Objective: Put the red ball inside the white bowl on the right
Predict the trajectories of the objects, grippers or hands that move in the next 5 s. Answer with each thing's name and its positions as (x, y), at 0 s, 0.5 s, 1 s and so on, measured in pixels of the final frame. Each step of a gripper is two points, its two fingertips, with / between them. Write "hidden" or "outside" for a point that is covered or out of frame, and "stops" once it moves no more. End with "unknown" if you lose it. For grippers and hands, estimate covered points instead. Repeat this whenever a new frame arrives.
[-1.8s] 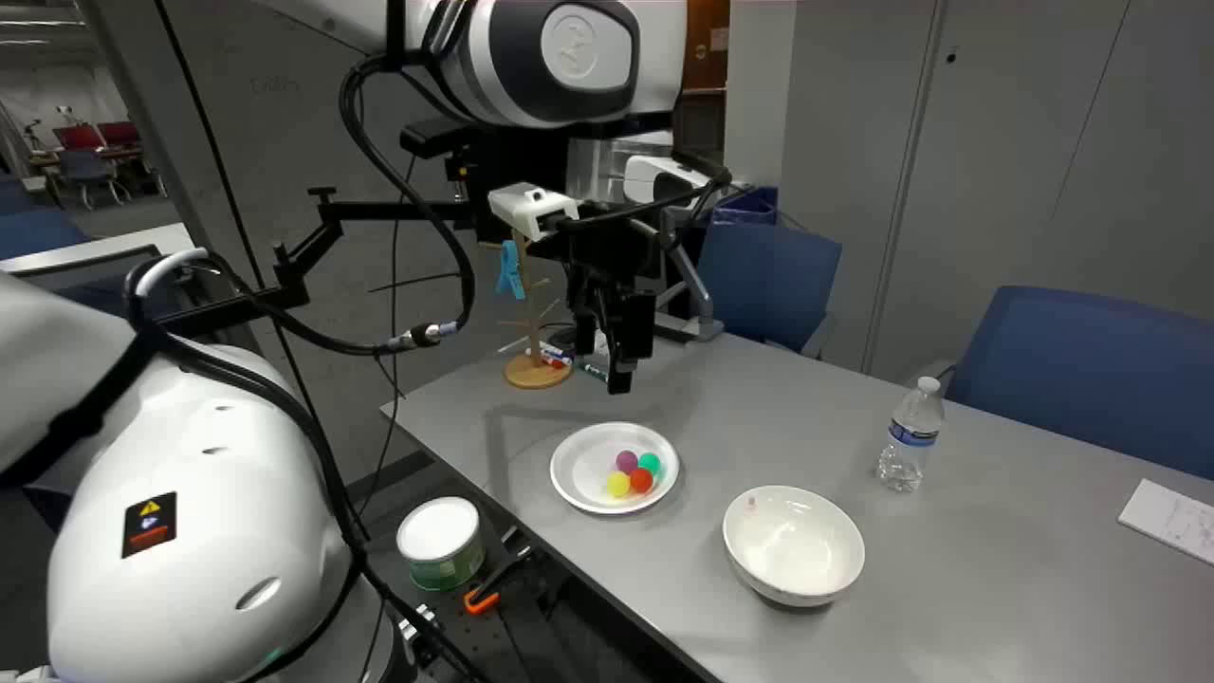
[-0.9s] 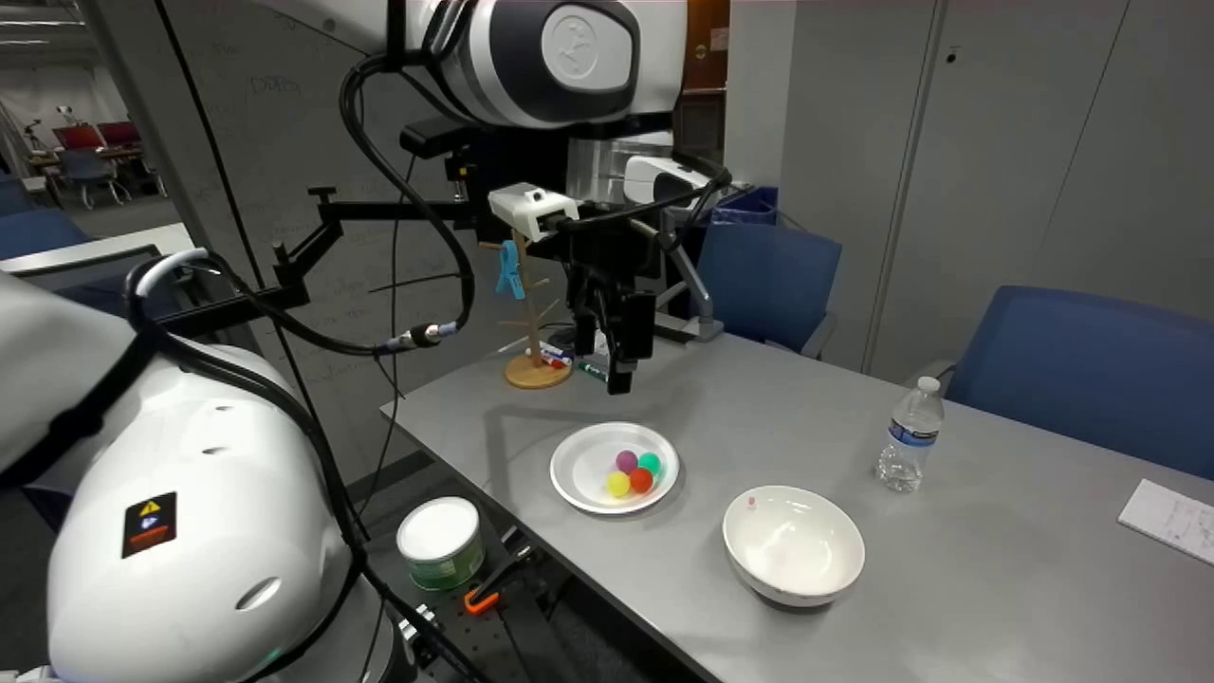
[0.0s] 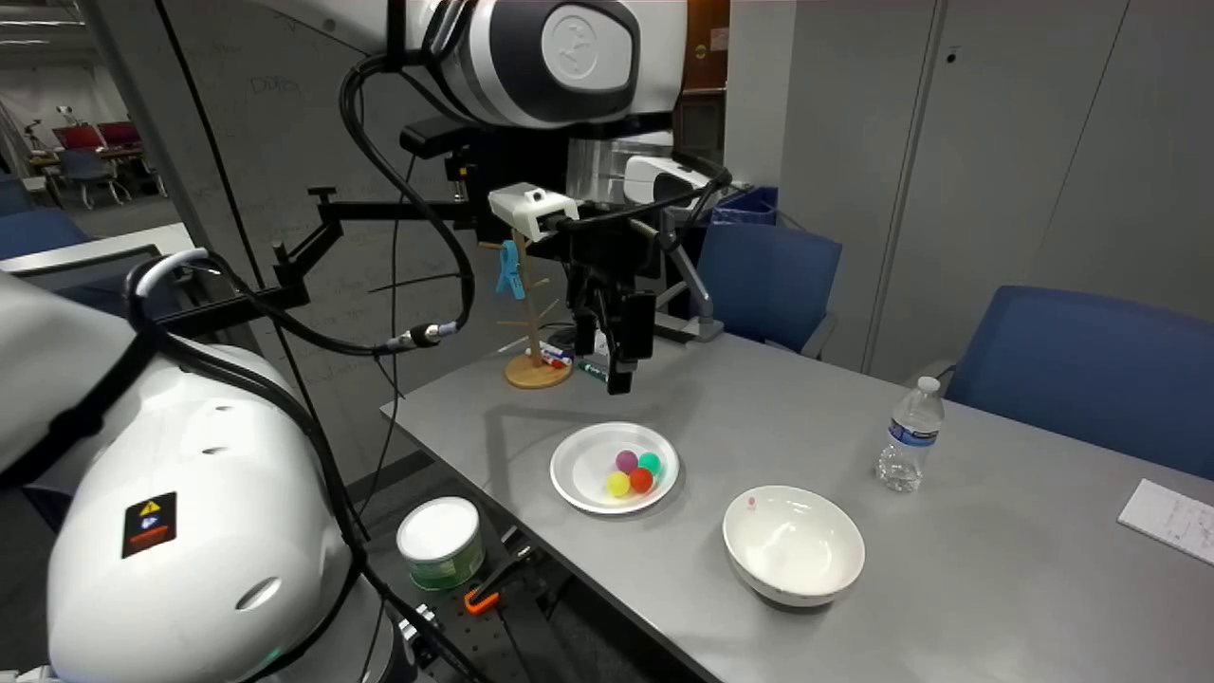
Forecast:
gripper: (620, 391)/(587, 357) (620, 391)/(587, 357) (620, 391)/(587, 357) (639, 389)/(603, 355) (656, 381)/(615, 352) (648, 384)/(605, 358) (655, 395)/(610, 370) (666, 420)/(618, 398) (652, 438)/(603, 417) (650, 441)/(601, 421) (652, 460)/(603, 441)

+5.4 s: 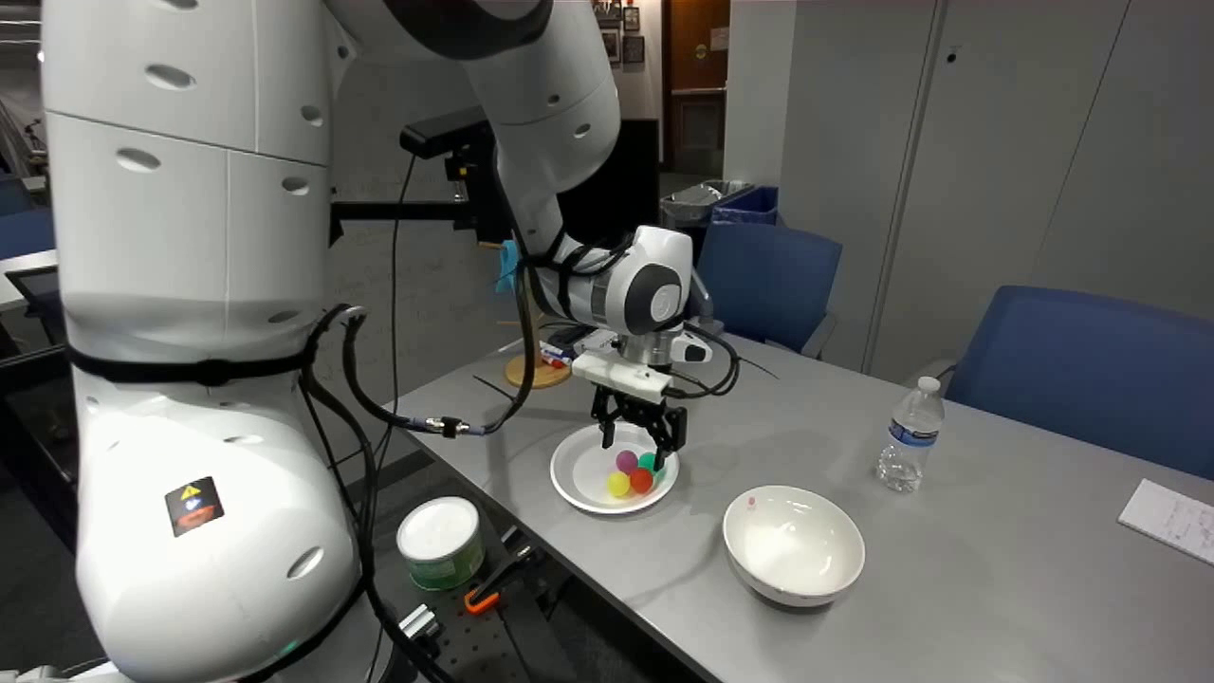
red ball: (641, 480) (641, 480) (638, 479) (631, 474) (630, 472) (631, 473) (632, 475) (634, 476) (630, 472) (632, 463) (661, 459)
gripper: (657, 467)/(610, 448) (649, 485)/(604, 464) (643, 487)/(600, 467) (636, 485)/(611, 473) (646, 487)/(607, 468) (642, 492)/(605, 473) (651, 486)/(613, 471) (646, 485)/(623, 477) (642, 483)/(621, 476) (634, 471)/(612, 464) (669, 461)/(645, 454)

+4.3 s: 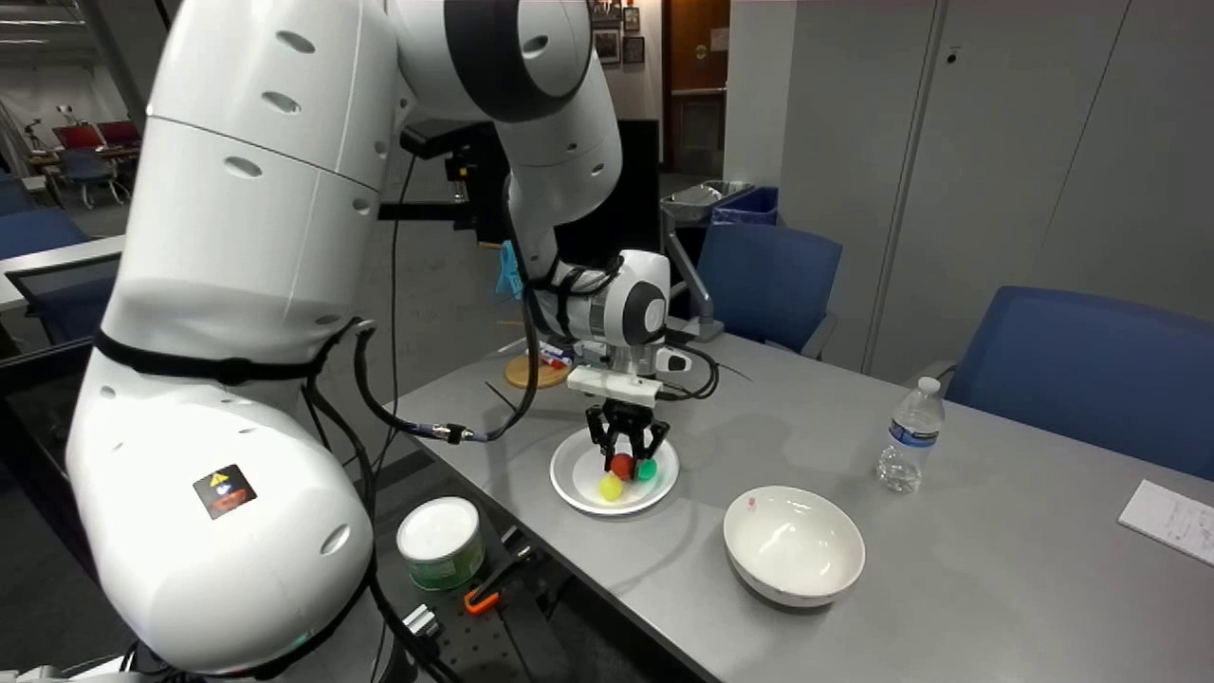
red ball: (622, 465) (651, 460) (681, 455) (698, 453) (718, 453) (757, 459) (781, 481) (794, 516) (796, 548) (792, 563) (794, 563)
gripper: (633, 476)/(611, 470) (653, 462)/(629, 456) (700, 465)/(675, 456) (708, 470)/(683, 460) (730, 470)/(706, 459) (775, 474)/(751, 459) (793, 500)/(771, 482) (805, 537)/(784, 517) (803, 573)/(784, 551) (801, 584)/(782, 562) (811, 591)/(776, 548)

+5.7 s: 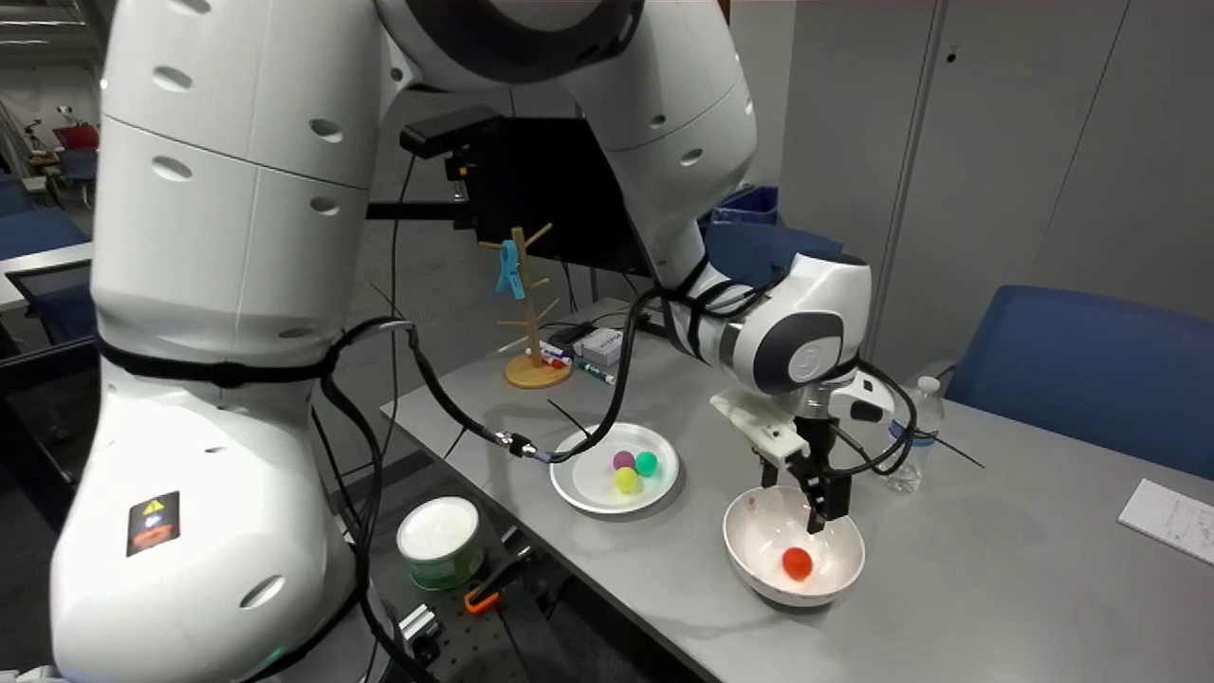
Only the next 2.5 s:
gripper: (813, 530)/(770, 489) (785, 490)/(739, 454) (748, 464)/(702, 431) (735, 457)/(688, 424) stops

